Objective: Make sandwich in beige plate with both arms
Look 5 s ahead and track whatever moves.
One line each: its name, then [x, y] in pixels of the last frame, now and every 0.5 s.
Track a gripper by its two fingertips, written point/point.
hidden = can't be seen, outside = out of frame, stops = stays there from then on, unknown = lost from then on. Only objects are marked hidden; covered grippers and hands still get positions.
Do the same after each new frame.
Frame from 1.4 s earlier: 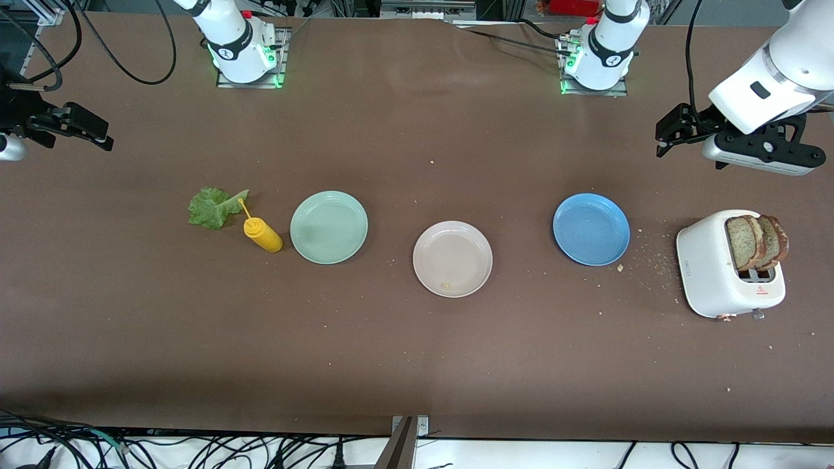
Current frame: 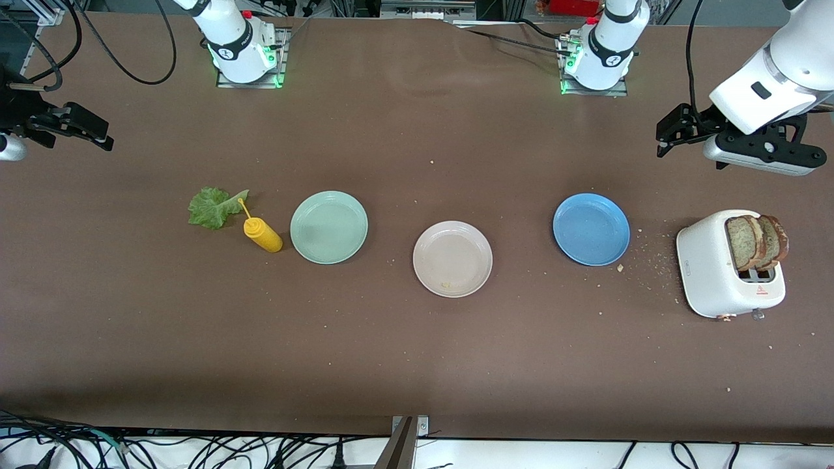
robot's left gripper: [661, 152]/[715, 163] [661, 152]/[715, 163] [661, 152]/[715, 163] [660, 153]/[714, 165] [676, 169]/[729, 178] [704, 214]/[751, 218] [724, 239]/[771, 241] [729, 247]/[774, 247] [738, 245]/[766, 244] [748, 243]/[754, 243] [764, 233]/[768, 233]
robot's right gripper: [55, 143]/[108, 146] [55, 143]/[108, 146] [55, 143]/[108, 146] [55, 143]/[108, 146] [55, 143]/[109, 146] [62, 143]/[116, 145] [61, 143]/[114, 145] [60, 143]/[114, 146] [60, 143]/[114, 146] [59, 145]/[113, 147] [60, 159]/[114, 159]

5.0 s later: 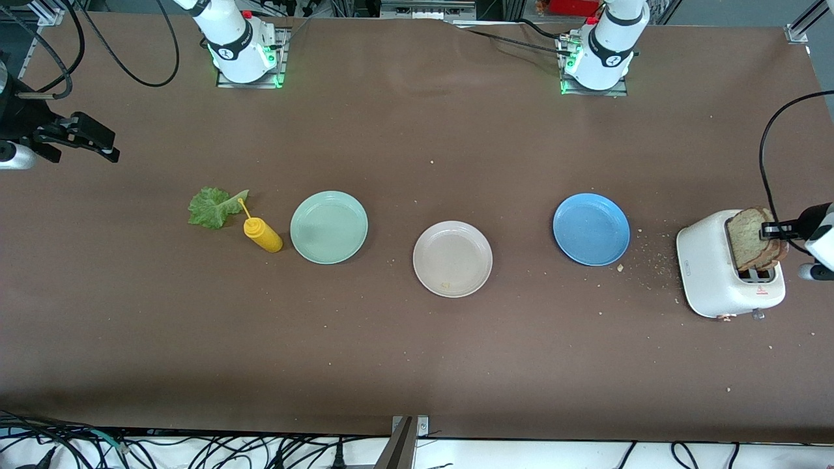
brown bread slice: [748, 238] [767, 219] [726, 217] [645, 217] [561, 231] [517, 242] [486, 249] [456, 255] stops
robot's left gripper: [761, 235]/[765, 235] [789, 213]/[794, 213] [742, 208]/[747, 209] [664, 211]/[667, 213] [578, 226]/[580, 227] [486, 256]/[488, 257] [471, 256]/[473, 256] [461, 253]/[469, 256] [463, 252]/[480, 261] [474, 247]/[500, 261] [494, 253]/[527, 269]
robot's right gripper: [60, 158]/[114, 158] [67, 171]/[120, 169] [90, 185]/[139, 182] [108, 195]/[153, 181] [132, 213]/[160, 180] [163, 231]/[172, 191] [205, 242]/[202, 204] [230, 254]/[224, 219] [251, 259]/[244, 225] [264, 259]/[256, 225] [271, 254]/[265, 228]

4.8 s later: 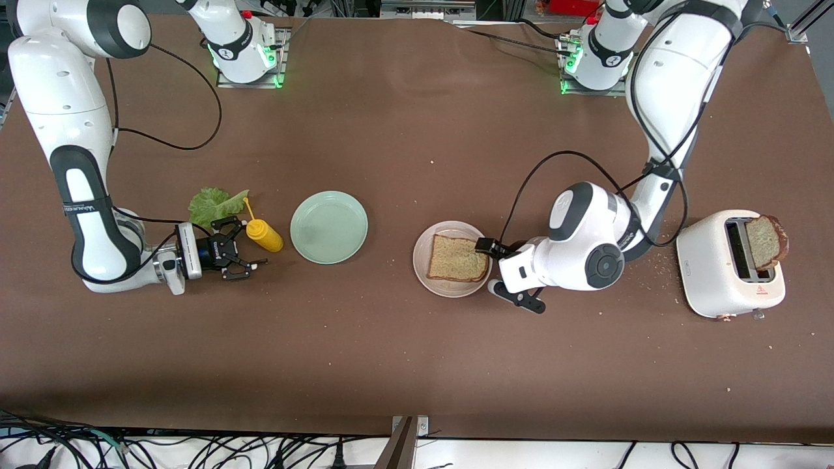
yellow mustard bottle: [263, 233] [259, 237] [255, 241] [279, 241] [330, 240] [329, 225] [365, 214] [385, 217] [396, 229] [397, 246] [389, 247]
robot's left gripper: [478, 247]/[507, 262] [534, 244]/[573, 259] [614, 221]/[666, 233] [650, 204]/[704, 213] [657, 184]/[712, 192] [667, 161]/[724, 167] [674, 165]/[730, 169] [671, 168]/[726, 173] stops
robot's right gripper: [266, 259]/[259, 226] [273, 246]/[269, 232] [263, 245]/[262, 242] [260, 246]/[260, 244] [312, 239]/[312, 238] [339, 228]/[339, 227] [376, 214]/[376, 212] [390, 217]/[390, 216] [400, 232]/[399, 231] [399, 253]/[399, 252] [401, 246]/[401, 245]

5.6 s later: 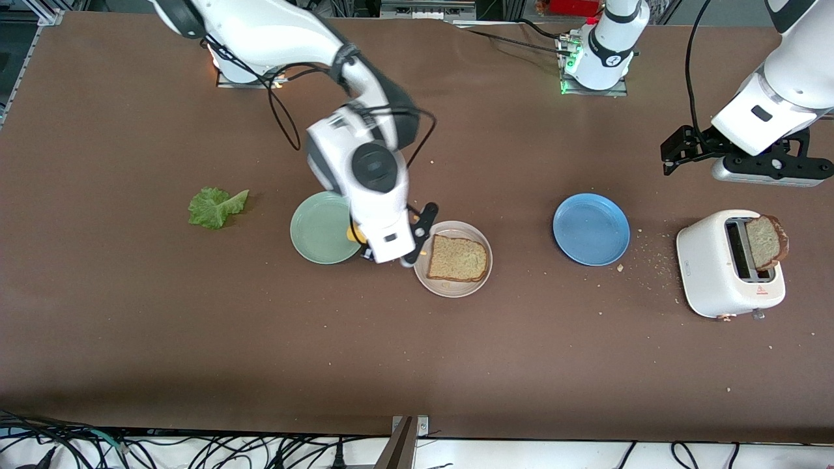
yellow mustard bottle: [377, 240] [366, 246] [304, 228] [264, 230] [264, 228] [263, 225] [264, 224] stops
robot's right gripper: [380, 244]/[381, 243] [364, 243]/[364, 241] [309, 229]/[309, 227] [268, 231]/[268, 230] [268, 227]/[268, 225] [265, 226]/[265, 224] [270, 225]/[269, 224] [270, 223]/[269, 222] [263, 242]/[252, 218] [219, 269]/[211, 232] [183, 271]/[184, 231]

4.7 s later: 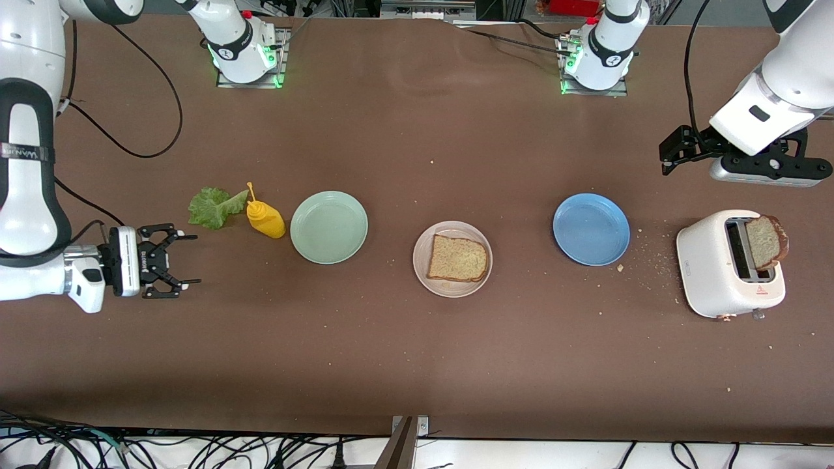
green lettuce leaf: [215, 207] [215, 207] [215, 207] [215, 207] [216, 207] [218, 205] [217, 202] [213, 204] [208, 205] [208, 196] [207, 188]
robot's right gripper: [199, 278]/[196, 239] [174, 260]/[184, 222] [158, 244]/[189, 222] [169, 229]/[206, 225] [198, 218]/[231, 219] [198, 215]/[229, 217] [212, 219]/[217, 219] [213, 220]/[214, 220] [205, 220]/[205, 220] [188, 217]/[189, 217] [218, 201]/[219, 201]

